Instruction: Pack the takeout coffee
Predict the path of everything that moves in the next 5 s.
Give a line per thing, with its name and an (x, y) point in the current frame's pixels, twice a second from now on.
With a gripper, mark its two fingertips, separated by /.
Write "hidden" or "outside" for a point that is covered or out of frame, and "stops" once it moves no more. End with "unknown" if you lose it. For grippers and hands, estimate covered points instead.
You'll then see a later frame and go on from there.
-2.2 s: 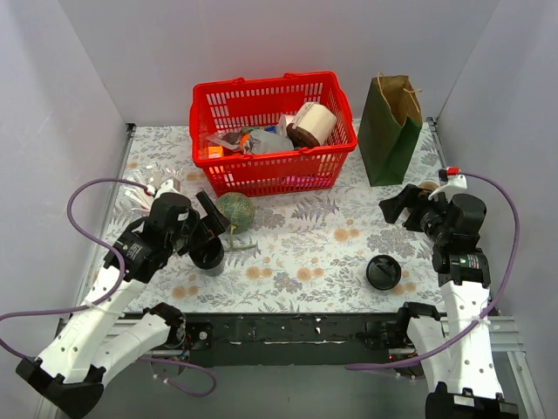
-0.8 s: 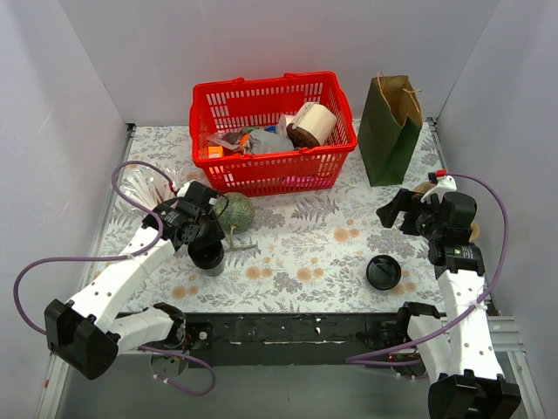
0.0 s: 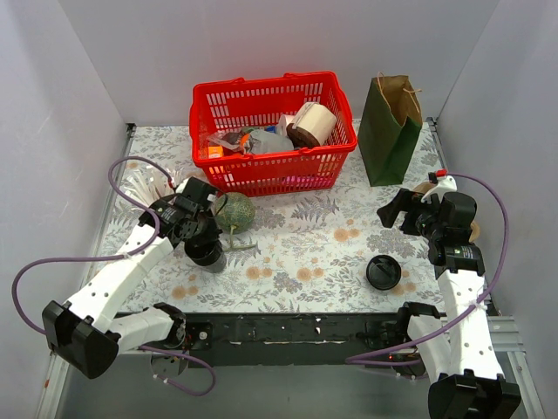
dark translucent coffee cup: (205, 251) (203, 243) (200, 227) (197, 209) (243, 210) (283, 229) (288, 240) (289, 241) (281, 238) stops
robot's left gripper: (213, 237)/(215, 237) (211, 232)/(212, 231) (207, 221)/(209, 221) (202, 206)/(203, 205) (256, 187)/(258, 187) (294, 229)/(296, 229) (302, 233)/(303, 233) (306, 239)/(314, 240) (294, 228)/(327, 234) (260, 227)/(296, 229) (238, 243)/(272, 241)
robot's right gripper: (380, 209)/(405, 214) (374, 212)/(398, 215) (372, 213)/(397, 216) (373, 214)/(397, 217) (381, 211)/(407, 215) (383, 219)/(408, 225) (384, 222)/(409, 229) (385, 223)/(411, 230) (381, 227)/(408, 234) (344, 249)/(372, 252) (360, 254)/(377, 259)

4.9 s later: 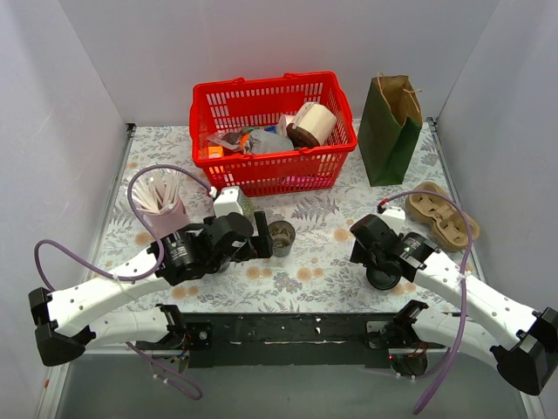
robot's left gripper: (238, 243)/(272, 241) (242, 246)/(275, 244) (242, 246)/(276, 244) (241, 248)/(275, 245) (241, 248)/(275, 246) (241, 248)/(275, 246) (243, 248)/(277, 246) (245, 248)/(278, 246) (246, 249)/(280, 247) stops
robot's right gripper: (357, 255)/(377, 260) (365, 256)/(378, 260) (368, 252)/(379, 256) (371, 254)/(378, 256) (374, 256)/(379, 258) stops

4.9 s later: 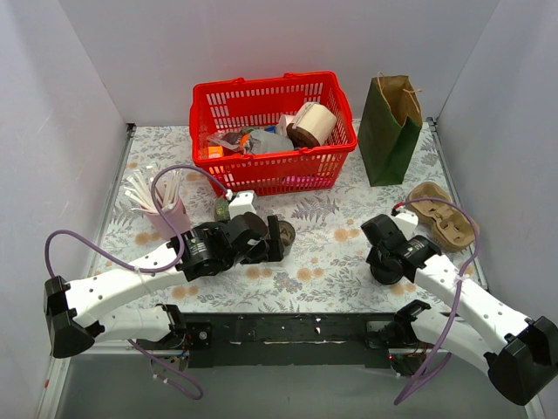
robot's left gripper: (249, 249)/(282, 247) (256, 248)/(289, 248) (305, 249)/(335, 250) (333, 253)/(359, 250) (346, 252)/(369, 248) (345, 253)/(368, 249) (343, 258)/(366, 254) (343, 259)/(366, 256) stops
robot's right gripper: (376, 259)/(376, 259) (375, 256)/(375, 256) (374, 257)/(374, 257) (372, 255)/(372, 255) (371, 255)/(371, 255) (369, 257)/(369, 257) (370, 256)/(370, 256) (371, 254)/(371, 254) (373, 255)/(373, 255) (374, 251)/(380, 253) (372, 247)/(377, 249)

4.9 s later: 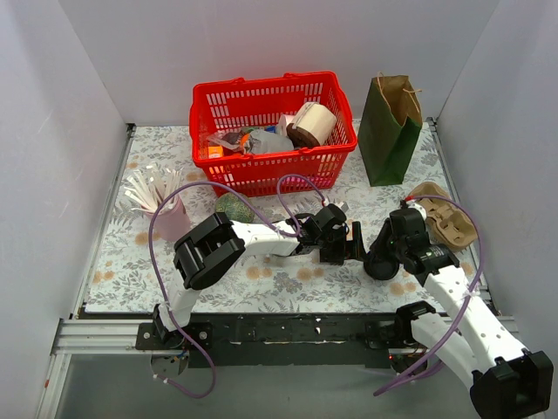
black cup lid: (381, 264) (382, 264) (383, 260) (381, 259) (380, 258) (380, 258) (378, 259) (378, 261) (384, 263) (378, 276) (373, 285)
robot's left gripper: (343, 262)/(366, 260) (344, 262)/(368, 261) (345, 262)/(369, 261) (345, 261)/(369, 259) (345, 259)/(370, 256) (342, 256)/(368, 253) (340, 257)/(367, 255) (341, 255)/(369, 253) (341, 255)/(368, 253) (337, 253)/(365, 252) (312, 250)/(341, 249)
robot's right gripper: (372, 246)/(377, 249) (371, 248)/(377, 251) (375, 250)/(375, 250) (374, 251)/(374, 251) (373, 251)/(373, 251) (375, 247)/(375, 247) (385, 239)/(385, 239) (369, 240)/(382, 243) (372, 252)/(374, 253) (375, 247)/(375, 247) (354, 263)/(366, 264)

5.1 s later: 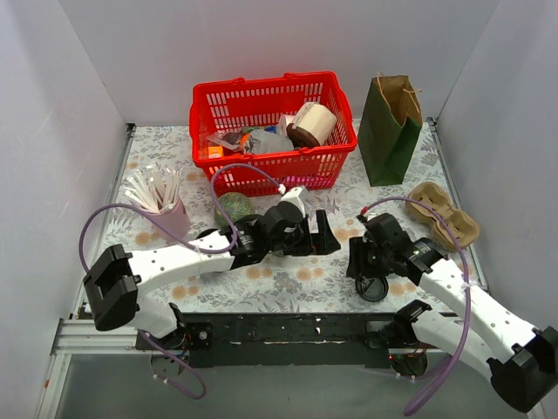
black cup lid: (371, 286) (372, 286) (360, 283) (315, 270) (294, 258) (294, 237) (294, 215) (291, 210) (286, 210) (290, 214) (287, 217)
robot's left gripper: (310, 247)/(339, 246) (295, 250)/(323, 250) (287, 250)/(316, 249) (276, 250)/(296, 262) (267, 250)/(284, 267) (278, 231)/(288, 243) (293, 220)/(293, 230) (291, 215)/(288, 222) (285, 213)/(285, 214) (288, 216)/(288, 216) (287, 220)/(287, 220)
robot's right gripper: (348, 273)/(362, 272) (352, 288)/(363, 287) (352, 285)/(352, 285) (313, 273)/(313, 273) (305, 268)/(305, 268) (303, 217)/(303, 217) (306, 209)/(306, 209) (310, 213)/(310, 213) (307, 211)/(304, 210) (306, 207)/(312, 201) (295, 218)/(301, 212)

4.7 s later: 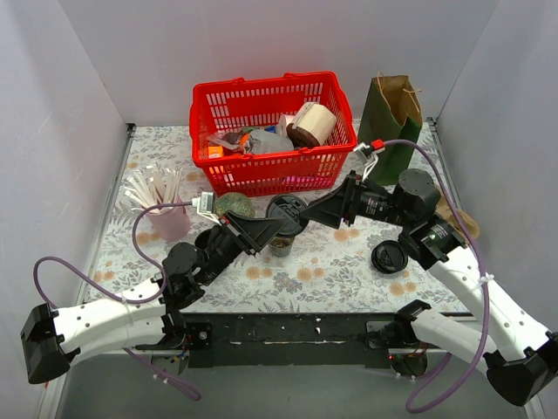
black cup lid: (287, 215) (288, 218) (291, 217) (293, 215) (298, 219) (294, 224) (291, 226) (287, 229) stops
robot's left gripper: (286, 218)/(287, 218) (286, 221)/(288, 221) (282, 222)/(288, 220) (263, 229)/(282, 221) (250, 245)/(274, 235) (250, 246)/(274, 234) (249, 240)/(272, 226) (251, 237)/(273, 222) (249, 235)/(270, 219) (251, 234)/(273, 219) (253, 237)/(276, 223)
robot's right gripper: (301, 211)/(308, 205) (293, 219)/(298, 215) (296, 216)/(297, 215) (299, 214)/(301, 214) (302, 219)/(305, 219) (296, 221)/(299, 222) (291, 223)/(294, 223) (290, 227)/(292, 228) (289, 228)/(291, 229) (288, 226)/(291, 227) (287, 221)/(292, 222)

